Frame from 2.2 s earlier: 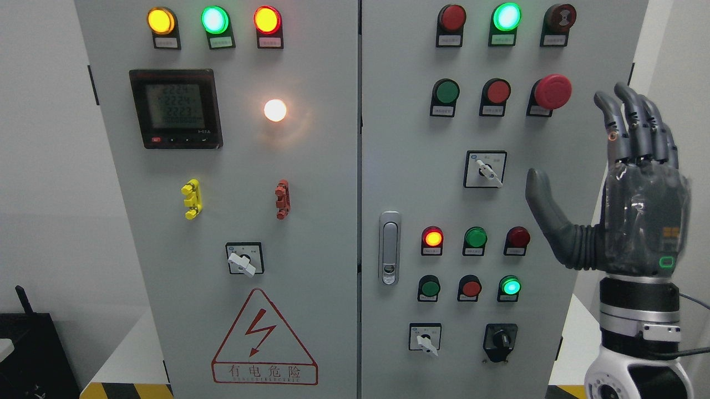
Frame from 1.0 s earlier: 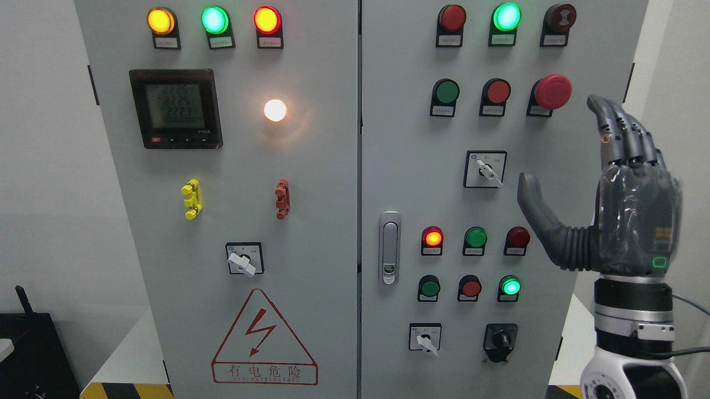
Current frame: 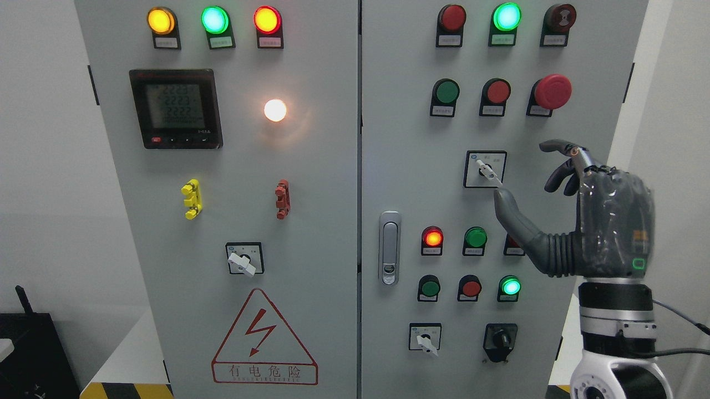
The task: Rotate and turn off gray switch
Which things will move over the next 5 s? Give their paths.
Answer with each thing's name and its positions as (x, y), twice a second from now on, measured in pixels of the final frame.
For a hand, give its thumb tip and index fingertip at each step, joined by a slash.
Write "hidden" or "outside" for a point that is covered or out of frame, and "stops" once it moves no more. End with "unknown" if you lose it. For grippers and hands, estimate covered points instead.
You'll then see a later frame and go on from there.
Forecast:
gray five-fingered robot hand: (499, 191)/(543, 146) (499, 194)/(539, 159) (500, 194)/(539, 170) (495, 195)/(533, 173) (490, 190)/(527, 173) (485, 185)/(520, 173) (480, 182)/(514, 174) (476, 180)/(510, 175) (474, 178)/(508, 177) stops

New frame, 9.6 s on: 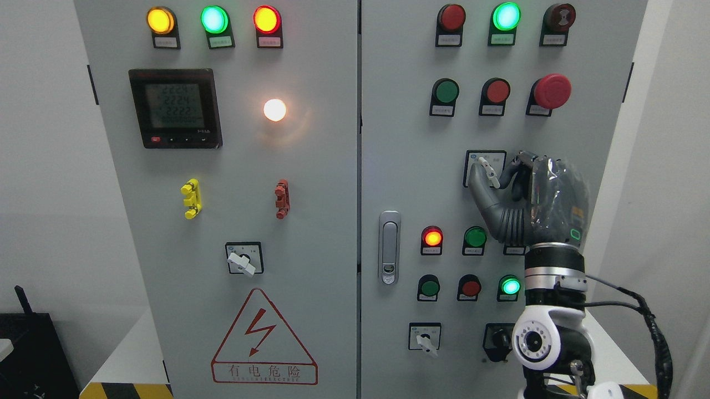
gray five-fingered robot hand: (476, 165)/(500, 183) (478, 163)/(499, 184) (482, 160)/(497, 183) (481, 160)/(498, 184) (478, 161)/(498, 184) (477, 161)/(499, 184) (479, 160)/(503, 183) (482, 161)/(506, 184) (486, 166)/(509, 179) (479, 188)/(501, 179) (475, 209)/(505, 163)

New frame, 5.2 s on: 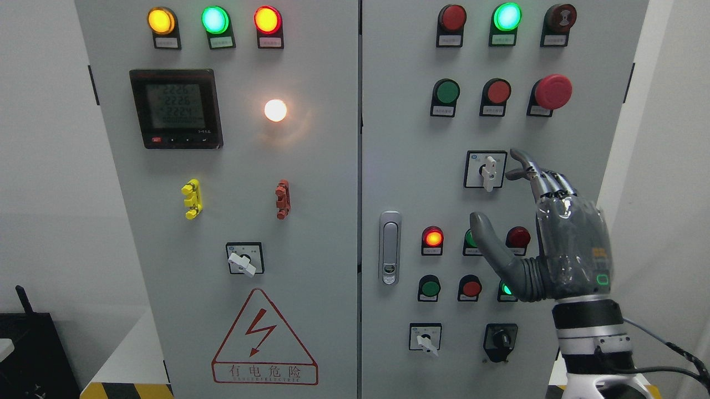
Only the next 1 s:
gray five-fingered robot hand: (476, 215)/(511, 152) (482, 236)/(520, 162) (493, 258)/(534, 176)

